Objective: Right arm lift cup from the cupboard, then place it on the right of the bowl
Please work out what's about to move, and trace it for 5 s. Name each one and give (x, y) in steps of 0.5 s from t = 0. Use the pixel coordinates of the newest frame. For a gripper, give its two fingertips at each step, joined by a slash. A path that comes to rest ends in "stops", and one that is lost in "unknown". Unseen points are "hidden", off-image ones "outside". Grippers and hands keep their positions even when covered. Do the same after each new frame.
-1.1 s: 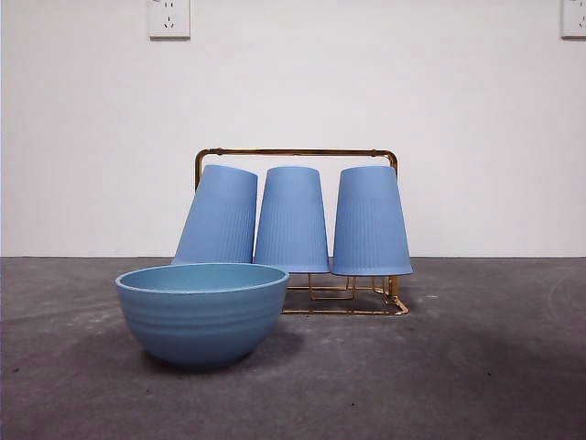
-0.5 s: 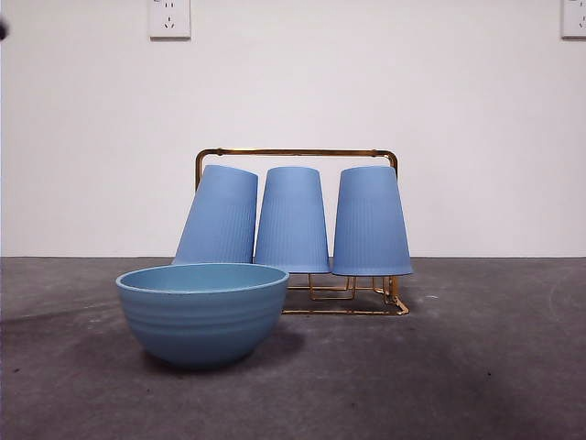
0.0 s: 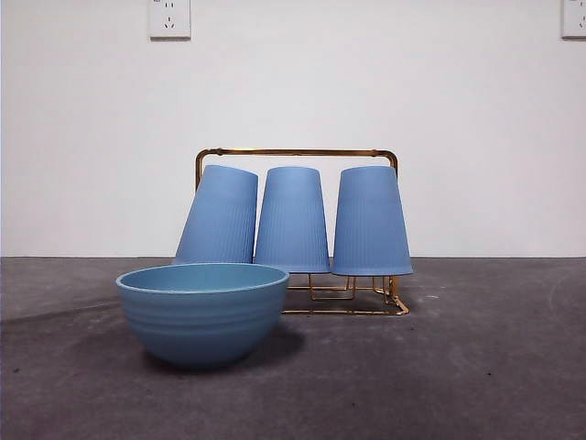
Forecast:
light blue ribbed cup: (372, 222) (372, 222) (372, 222) (372, 222) (372, 222) (372, 222) (372, 222) (378, 167) (398, 106) (406, 93) (370, 152)
left gripper: outside outside (126, 0)/(76, 22) (123, 0)/(70, 36) (124, 0)/(70, 39) (125, 0)/(71, 40) (126, 0)/(72, 40) (133, 1)/(78, 79) (183, 47)/(129, 153) (242, 97)/(199, 211) (275, 84)/(250, 209)
right gripper: outside outside outside (433, 35)/(507, 78) (355, 115)/(437, 142) (327, 180)/(403, 185) (342, 190)/(398, 189) (354, 134)/(410, 133) (380, 59)/(441, 69) (399, 30)/(463, 60) (388, 84)/(438, 144)

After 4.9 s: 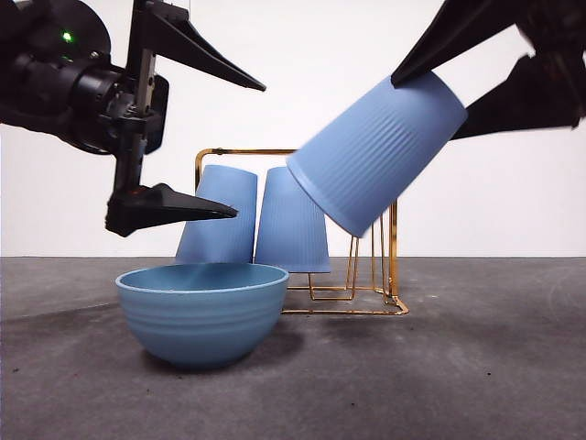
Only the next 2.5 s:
light blue ribbed cup: (376, 152) (353, 153) (312, 169) (299, 174) (308, 187) (333, 222)
left gripper: (266, 89)/(238, 213) (298, 72)/(280, 199) (305, 103)/(290, 161) (308, 125)/(303, 135) (331, 145)/(326, 154) (371, 193)/(363, 200)
right gripper: (392, 83)/(447, 139) (379, 86)/(417, 155) (342, 104)/(376, 178) (335, 90)/(383, 196) outside outside

